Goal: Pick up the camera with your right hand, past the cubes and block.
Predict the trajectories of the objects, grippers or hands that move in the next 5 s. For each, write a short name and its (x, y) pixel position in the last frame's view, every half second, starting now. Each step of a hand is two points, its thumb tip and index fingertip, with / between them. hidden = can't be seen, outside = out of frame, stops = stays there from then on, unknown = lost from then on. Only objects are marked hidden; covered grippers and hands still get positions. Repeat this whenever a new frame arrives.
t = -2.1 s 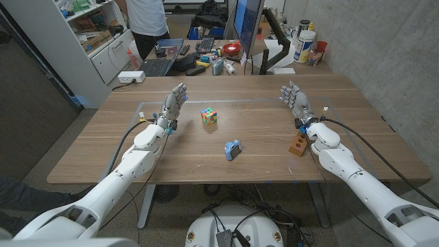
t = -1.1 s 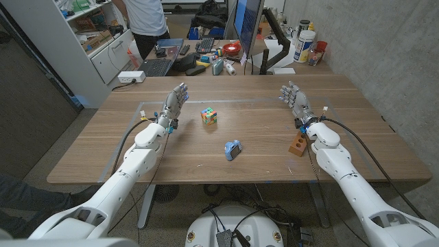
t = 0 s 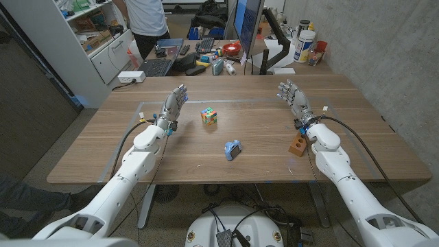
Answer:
right robot hand: (281, 86)/(287, 80) (280, 85)/(287, 78) (279, 84)/(286, 77) (278, 83)/(283, 76) (275, 82)/(280, 75) (273, 81)/(276, 74) (271, 81)/(272, 74) (268, 81)/(268, 73) (266, 82)/(265, 73) (264, 82)/(263, 72) (261, 82)/(260, 72)

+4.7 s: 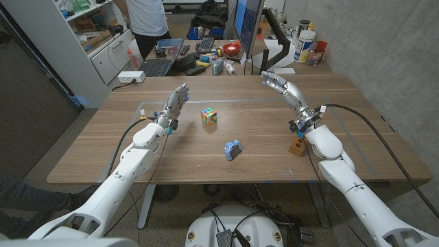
right robot hand: (263, 82)/(262, 71) (260, 82)/(258, 72) (259, 88)/(255, 73) (255, 91)/(251, 75) (251, 96)/(247, 79) (247, 102)/(241, 83) (243, 105)/(237, 87) (241, 108)/(234, 89) (239, 113)/(232, 94) (237, 119)/(229, 101) (236, 125)/(227, 107)
human hand on the left: (131, 23)/(130, 27) (131, 23)/(130, 27) (131, 23)/(130, 27) (131, 23)/(130, 27) (132, 26)/(130, 31) (147, 32)/(148, 39) (153, 33)/(154, 40) (153, 31)/(154, 37) stops

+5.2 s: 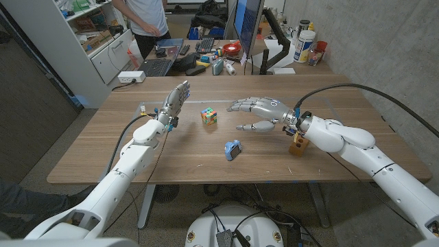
right robot hand: (236, 128)/(226, 110) (235, 132)/(225, 115) (236, 136)/(225, 120) (236, 140)/(224, 125) (239, 145)/(224, 130) (242, 148)/(226, 132) (247, 151)/(227, 136) (246, 153)/(226, 137) (244, 154)/(224, 137) stops
human hand on the left: (157, 30)/(159, 36) (163, 38)/(167, 43) (163, 37)/(169, 44) (163, 35)/(169, 43) (165, 36)/(166, 44) stops
human hand on the right: outside (167, 7)/(169, 11) (164, 17)/(165, 22) (161, 30)/(161, 36) (164, 38)/(164, 45) (166, 39)/(166, 45) stops

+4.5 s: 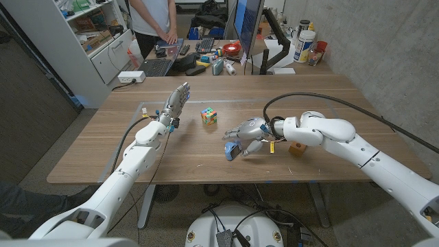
blue toy camera: (233, 150) (233, 150) (233, 150) (233, 150) (233, 150) (233, 150) (232, 148) (232, 146) (232, 142) (232, 138) (232, 132)
right robot hand: (242, 155)/(222, 139) (242, 155)/(223, 140) (242, 156)/(225, 141) (241, 154)/(226, 142) (241, 152)/(227, 143) (241, 149)/(229, 144) (240, 146)/(229, 142) (240, 144)/(229, 140) (239, 141)/(228, 137) (239, 136)/(228, 132) (239, 130)/(228, 126)

